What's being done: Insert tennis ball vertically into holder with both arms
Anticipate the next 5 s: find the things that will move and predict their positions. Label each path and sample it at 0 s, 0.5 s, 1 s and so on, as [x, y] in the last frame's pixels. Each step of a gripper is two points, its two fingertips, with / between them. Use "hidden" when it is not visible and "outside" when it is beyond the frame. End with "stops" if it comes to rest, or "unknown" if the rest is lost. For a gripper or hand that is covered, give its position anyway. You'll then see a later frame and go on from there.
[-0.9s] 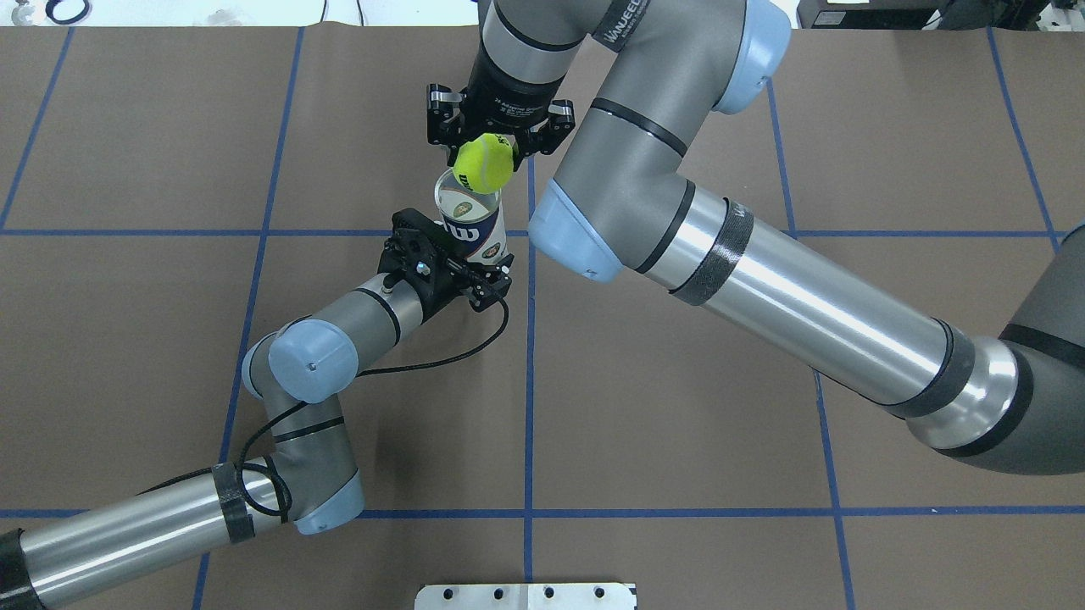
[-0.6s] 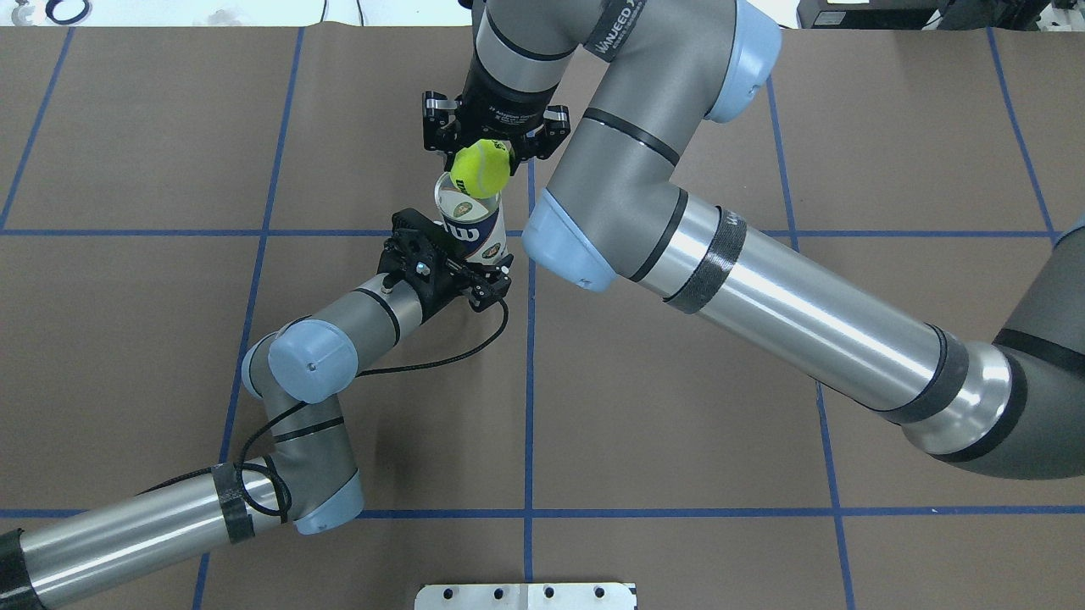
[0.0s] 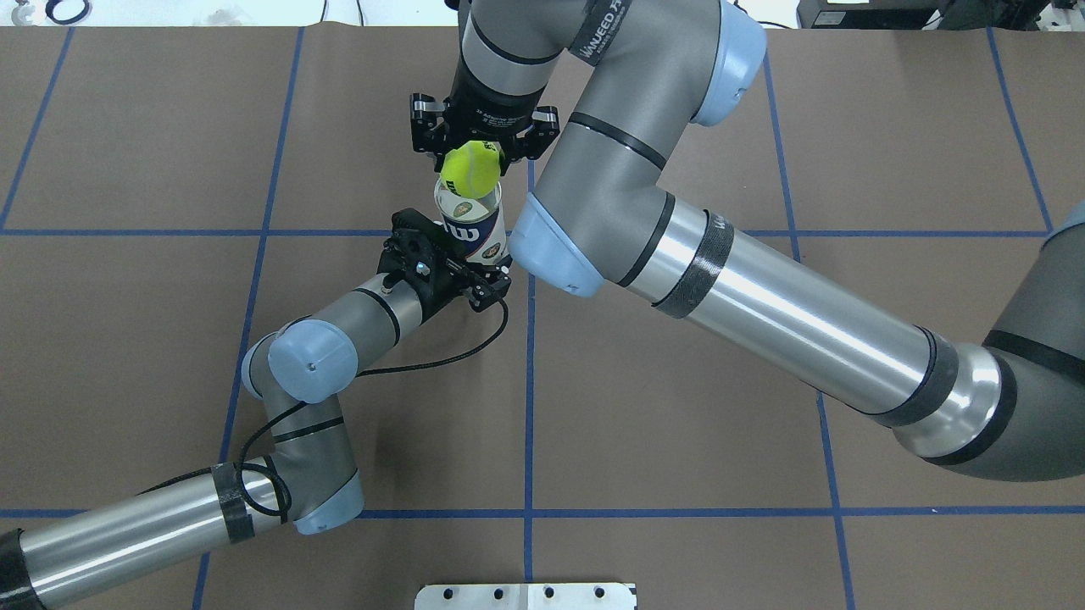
yellow tennis ball: [471, 169] [468, 208] [469, 219] stops
robot's left gripper: [458, 224]/[507, 258] [459, 224]/[508, 258] [459, 224]/[508, 258] [442, 227]/[492, 262] [424, 244]/[473, 280] [398, 304]/[445, 346] [332, 344]/[377, 393] [201, 264]/[253, 303] [35, 157]/[100, 185] outside outside
robot's right gripper: [440, 167]/[496, 171] [427, 167]/[503, 173] [423, 165]/[500, 173] [424, 164]/[502, 171] [430, 161]/[507, 169] [442, 146]/[520, 155] [523, 103]/[599, 120] [684, 110]/[753, 121] [860, 149]/[920, 138] [1012, 165]/[1070, 151] [1063, 172]/outside

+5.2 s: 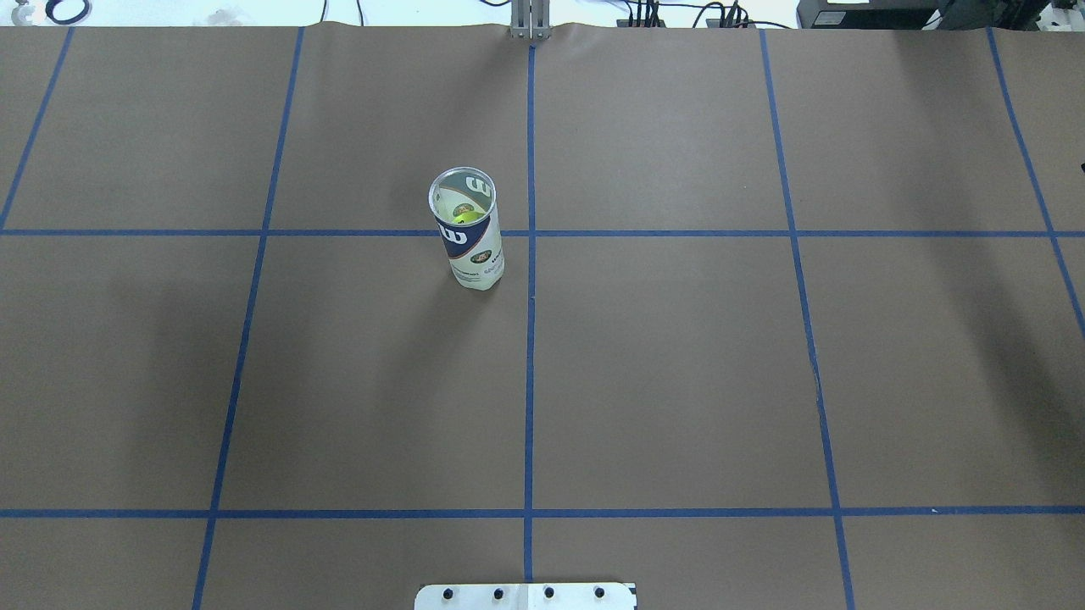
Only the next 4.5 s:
robot's right gripper: [1078, 174]/outside outside outside outside outside outside outside stops

